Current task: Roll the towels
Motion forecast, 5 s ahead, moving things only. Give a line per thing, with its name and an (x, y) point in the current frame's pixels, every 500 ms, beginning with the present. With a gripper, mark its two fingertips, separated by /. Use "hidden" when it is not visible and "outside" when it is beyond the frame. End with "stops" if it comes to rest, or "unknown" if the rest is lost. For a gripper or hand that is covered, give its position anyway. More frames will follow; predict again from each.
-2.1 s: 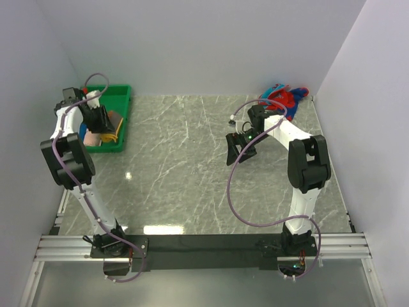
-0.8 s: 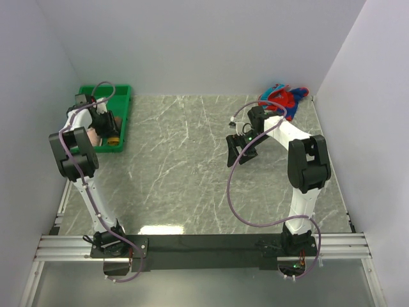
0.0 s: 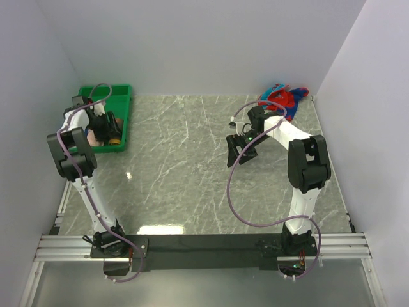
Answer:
red and blue patterned towel: (283, 100) (283, 100) (283, 100) (283, 100) (283, 100) (283, 101) (282, 102) (281, 102) (281, 102) (268, 124) (255, 144)
robot's left gripper: (112, 140)/(123, 135) (110, 132)/(119, 128) (104, 129)/(106, 128) (106, 137)/(113, 136) (106, 137)/(115, 136) (104, 132)/(114, 132) (92, 90)/(107, 92) (102, 114)/(116, 115) (101, 111)/(115, 112) (103, 111)/(117, 111) (120, 122)/(131, 121)
robot's right gripper: (228, 166)/(239, 164) (227, 167)/(238, 164) (226, 167)/(237, 164) (226, 167)/(237, 165) (227, 167)/(238, 165) (228, 163)/(239, 160) (266, 105)/(282, 103) (273, 116)/(287, 111) (281, 114)/(283, 113) (274, 123)/(274, 123) (218, 170)/(218, 170)

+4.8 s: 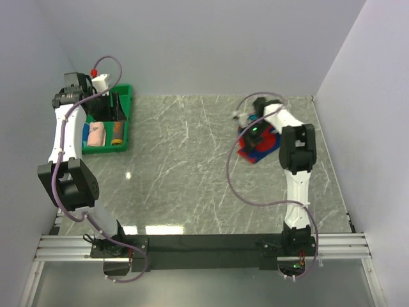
red and blue patterned towel: (259, 139) (246, 153) (246, 154) (246, 161) (243, 170) (229, 171) (221, 172) (218, 172) stops
robot's left gripper: (114, 119)/(127, 119) (145, 144)/(154, 143) (184, 151)/(194, 155) (213, 163)/(223, 167) (216, 179)/(218, 179) (174, 162)/(174, 162) (150, 156)/(150, 156) (140, 145)/(145, 148) (159, 141)/(165, 146) (160, 144)/(166, 148) (160, 146)/(165, 152)
robot's right gripper: (245, 154)/(245, 154) (211, 146)/(213, 145) (240, 135)/(250, 128) (243, 151)/(243, 151) (248, 156)/(248, 156) (255, 156)/(255, 156) (257, 173)/(257, 173) (260, 161)/(268, 162) (259, 176)/(263, 174) (254, 195)/(259, 189) (257, 196)/(257, 196)

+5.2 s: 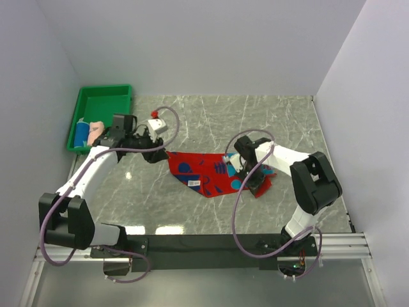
red and blue patterned towel: (218, 172) (219, 172) (220, 173) (221, 173) (221, 167) (217, 159) (207, 164) (203, 163) (199, 169) stops
robot's left gripper: (166, 150)/(169, 157) (193, 174)/(194, 181) (195, 172)/(197, 180) (198, 172)/(199, 180) (190, 162)/(190, 162) (159, 137)/(159, 137) (155, 134)/(155, 134) (141, 103)/(141, 103) (133, 170)/(137, 175) (143, 170)/(143, 170) (139, 193)/(139, 193)
robot's right gripper: (254, 193)/(254, 193) (261, 170)/(261, 170) (261, 175)/(261, 175) (262, 177)/(262, 177) (268, 163)/(268, 163) (280, 145)/(280, 145) (281, 135)/(281, 135) (276, 116)/(276, 116) (263, 174)/(277, 172) (253, 171)/(256, 170) (254, 189)/(257, 188)

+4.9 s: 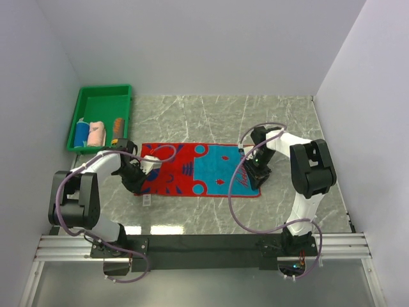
robot's left gripper: (139, 193)/(139, 193) (144, 172)/(145, 173) (149, 143)/(149, 143) (147, 146)/(147, 146) (142, 136)/(147, 138) (141, 137)/(148, 139) (141, 137)/(148, 140) (142, 137)/(148, 140) stops
robot's right gripper: (253, 189)/(256, 188) (254, 168)/(262, 165) (248, 143)/(251, 143) (254, 147)/(255, 147) (253, 136)/(261, 134) (253, 147)/(259, 145) (254, 147)/(256, 146) (250, 148)/(256, 146) (250, 145)/(256, 143) (253, 147)/(257, 146) (255, 147)/(255, 147)

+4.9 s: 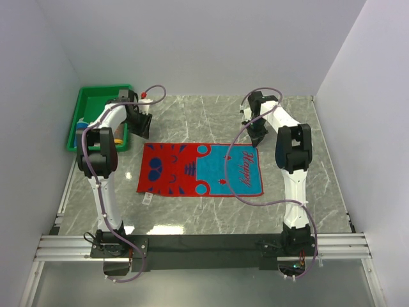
red and blue patterned towel: (200, 169) (200, 169) (200, 169) (202, 159) (202, 168) (202, 172) (202, 173) (201, 174) stops
robot's left gripper: (143, 136)/(149, 138) (145, 144)/(151, 146) (147, 144)/(147, 144) (143, 134)/(143, 134) (141, 169)/(141, 169) (140, 169)/(140, 169) (137, 170)/(137, 170) (138, 178)/(138, 178) (136, 172)/(136, 172) (135, 177)/(137, 179) (141, 164)/(143, 165)
robot's right gripper: (255, 147)/(255, 147) (254, 147)/(254, 147) (254, 146)/(254, 146) (258, 130)/(258, 130) (262, 161)/(262, 161) (262, 167)/(262, 167) (263, 167)/(263, 167) (259, 179)/(259, 179) (259, 176)/(259, 176) (258, 180)/(263, 177) (252, 167)/(256, 165)

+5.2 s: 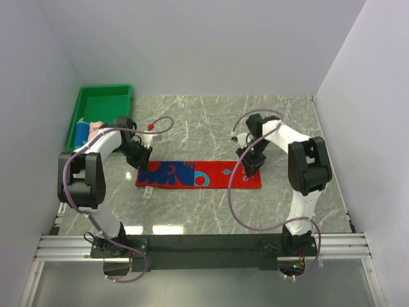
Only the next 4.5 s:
red and blue patterned towel: (199, 175) (200, 175) (202, 174) (208, 173) (213, 171) (213, 171) (213, 171) (213, 171) (214, 171) (221, 170)
robot's left gripper: (146, 171)/(147, 172) (144, 170)/(144, 170) (149, 159)/(149, 159) (150, 153)/(150, 153) (148, 145)/(153, 146) (148, 143)/(155, 144) (148, 142)/(155, 143) (148, 142)/(155, 143) (148, 142)/(154, 143) (147, 137)/(155, 139)
robot's right gripper: (248, 176)/(252, 174) (250, 170)/(252, 170) (252, 166)/(252, 166) (264, 163)/(267, 162) (271, 153)/(279, 152) (266, 169)/(272, 169) (265, 170)/(272, 170) (268, 166)/(275, 165) (269, 170)/(271, 170) (282, 162)/(282, 162)

